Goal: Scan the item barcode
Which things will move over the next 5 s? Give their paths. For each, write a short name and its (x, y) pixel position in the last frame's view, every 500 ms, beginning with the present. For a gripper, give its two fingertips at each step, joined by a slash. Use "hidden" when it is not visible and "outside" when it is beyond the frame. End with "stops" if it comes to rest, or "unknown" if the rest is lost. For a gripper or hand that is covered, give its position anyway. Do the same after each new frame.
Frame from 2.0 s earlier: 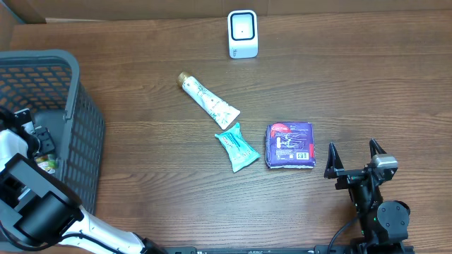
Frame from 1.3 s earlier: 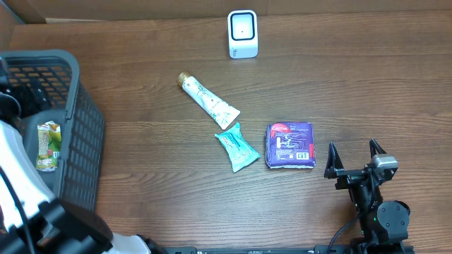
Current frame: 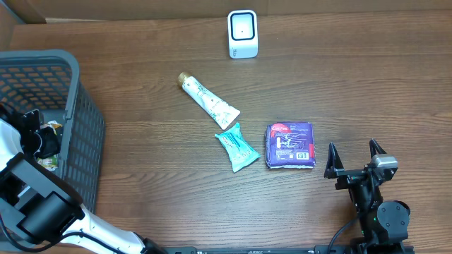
green and yellow snack pouch: (49, 146) (49, 146) (49, 146) (50, 146) (49, 147) (27, 108) (56, 80) (83, 116) (88, 123) stops
grey plastic basket: (38, 150) (38, 150) (38, 150) (38, 150) (38, 150) (38, 150) (41, 140) (46, 137) (47, 136) (47, 136) (49, 133)
robot's left gripper: (38, 158)/(69, 146) (37, 155)/(65, 144) (35, 153)/(63, 144) (48, 153)/(61, 149) (44, 153)/(56, 149) (24, 111)/(38, 106) (54, 79)/(69, 76) (52, 51)/(75, 50) (17, 80)/(62, 63) (36, 109)/(72, 91) (58, 116)/(90, 101)

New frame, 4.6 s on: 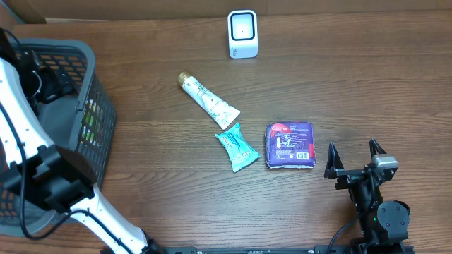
green and yellow snack pouch: (88, 123) (89, 120) (90, 117) (90, 117) (90, 118) (64, 93) (62, 66) (119, 42) (208, 70) (258, 99) (263, 124)
grey plastic basket: (47, 136) (49, 132) (52, 129) stops
robot's left gripper: (42, 111)/(77, 94) (59, 116)/(91, 100) (78, 126)/(108, 113) (84, 135)/(113, 123) (97, 129)/(101, 127) (72, 107)/(76, 106) (45, 72)/(50, 70) (141, 55)/(146, 55) (234, 74)/(238, 75) (262, 111)/(265, 112) (259, 133)/(262, 135)

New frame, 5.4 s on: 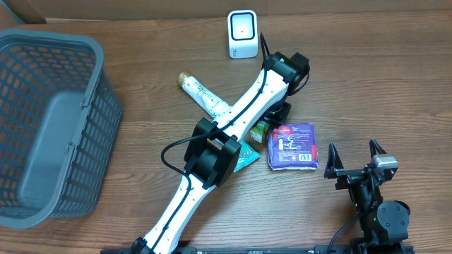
robot's left gripper: (257, 118)/(273, 125) (252, 106)/(282, 119) (250, 72)/(290, 85) (244, 74)/(284, 87) (238, 64)/(279, 77) outside outside (63, 28)/(124, 23) (61, 33)/(122, 27) (82, 40)/(136, 38) (37, 30)/(97, 14)
robot's right gripper: (332, 146)/(370, 142) (332, 146)/(370, 142) (327, 148)/(360, 146) (345, 156)/(378, 165) (322, 157)/(359, 161) (333, 145)/(370, 150) (363, 93)/(403, 96) (383, 120)/(412, 138) (350, 126)/(365, 142) (346, 123)/(361, 133) (330, 133)/(347, 140)

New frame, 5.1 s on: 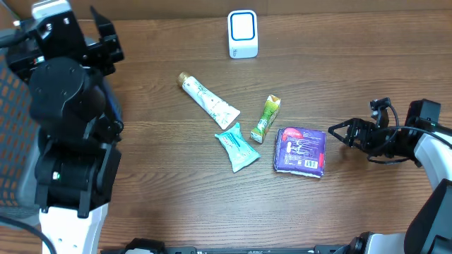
purple Carefree pack: (300, 152) (300, 152) (300, 152) (290, 154) (289, 152) (288, 150) (289, 145) (295, 135) (302, 123) (310, 113) (312, 111)
robot's left gripper: (23, 31)/(86, 13) (17, 33)/(82, 16) (21, 34)/(85, 18) (21, 34)/(85, 19) (21, 34)/(85, 19) (26, 34)/(89, 21) (29, 36)/(92, 24) (44, 56)/(104, 50) (54, 75)/(110, 74) stops
robot's right gripper: (328, 133)/(345, 139) (320, 145)/(337, 149) (316, 145)/(328, 151) (301, 151)/(311, 155) (305, 153)/(307, 154) (304, 157)/(304, 157) (308, 144)/(308, 144) (319, 135)/(320, 135) (328, 127)/(328, 127) (337, 117)/(337, 117) (338, 118)/(338, 118)

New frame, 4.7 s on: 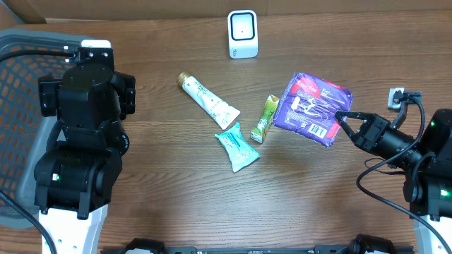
purple Carefree pack: (313, 109) (312, 112) (315, 111) (315, 105) (317, 94) (322, 74) (312, 47) (290, 22) (277, 7) hidden (240, 6)
robot's right gripper: (338, 116)/(338, 116) (337, 120)/(337, 120) (339, 119)/(339, 119) (343, 117)/(343, 117) (335, 104)/(335, 104) (341, 85)/(341, 85) (325, 56)/(325, 56) (301, 28)/(301, 28) (277, 2)/(277, 2) (257, 1)/(257, 0) (240, 22)/(240, 22)

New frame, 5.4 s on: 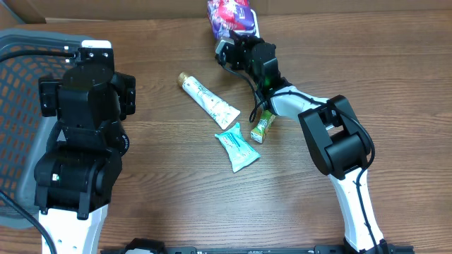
purple Carefree pack: (232, 17) (230, 25) (230, 23) hidden (352, 23) (434, 83) hidden hidden hidden hidden hidden
robot's right gripper: (228, 35)/(228, 35) (227, 46)/(227, 46) (229, 40)/(229, 40) outside (354, 22)/(354, 22) outside outside (402, 46)/(445, 51) (315, 78)/(339, 85) (277, 91)/(307, 107) (261, 94)/(290, 108)

